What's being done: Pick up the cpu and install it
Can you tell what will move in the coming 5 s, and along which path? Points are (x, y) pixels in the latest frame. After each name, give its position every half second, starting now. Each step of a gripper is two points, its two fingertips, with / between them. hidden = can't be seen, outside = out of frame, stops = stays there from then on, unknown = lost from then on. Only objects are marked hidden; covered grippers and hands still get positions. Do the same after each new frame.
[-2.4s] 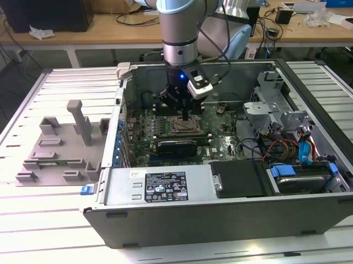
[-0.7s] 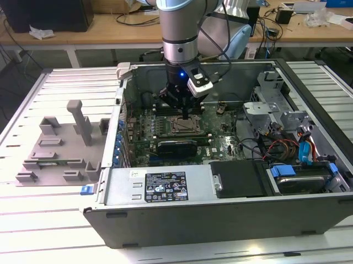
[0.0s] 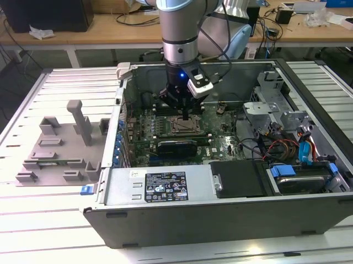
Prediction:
gripper: (186, 119)/(186, 119) (187, 123)/(186, 123) (187, 122)/(187, 122) (187, 123)/(187, 123) (187, 127)/(187, 127) (185, 128)/(184, 128) (181, 129)/(181, 129) (179, 130)/(179, 130) (173, 130)/(173, 130) stops

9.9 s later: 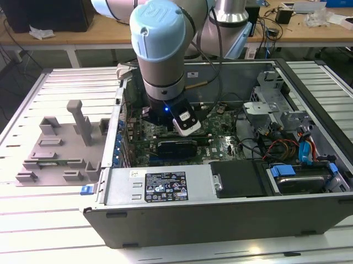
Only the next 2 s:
gripper: (171, 129)/(171, 129) (173, 132)/(173, 132) (178, 130)/(177, 130) (180, 126)/(180, 126) (181, 124)/(181, 124)

